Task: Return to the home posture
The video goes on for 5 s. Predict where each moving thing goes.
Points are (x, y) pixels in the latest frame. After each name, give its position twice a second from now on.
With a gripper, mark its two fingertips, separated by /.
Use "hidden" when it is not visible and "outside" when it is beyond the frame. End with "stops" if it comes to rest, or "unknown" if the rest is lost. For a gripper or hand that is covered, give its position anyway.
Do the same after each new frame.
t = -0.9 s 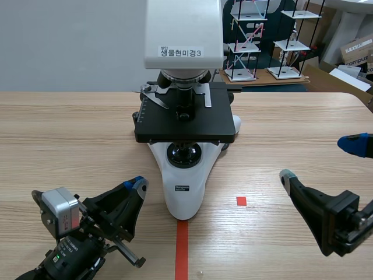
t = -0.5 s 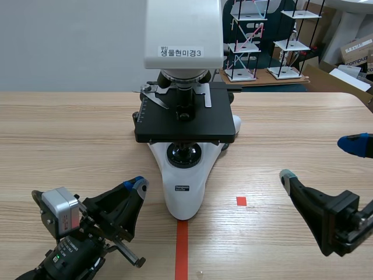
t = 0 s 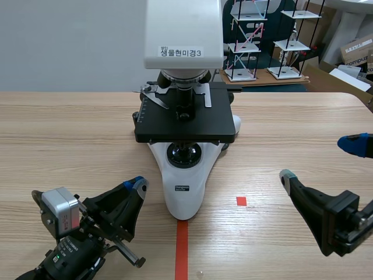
robot's left gripper: (144, 181)/(144, 181) (144, 181)/(144, 181) (144, 181)/(144, 181) (79, 165)/(95, 179) (43, 169)/(85, 216) (33, 168)/(78, 220) (30, 179)/(74, 230) stops

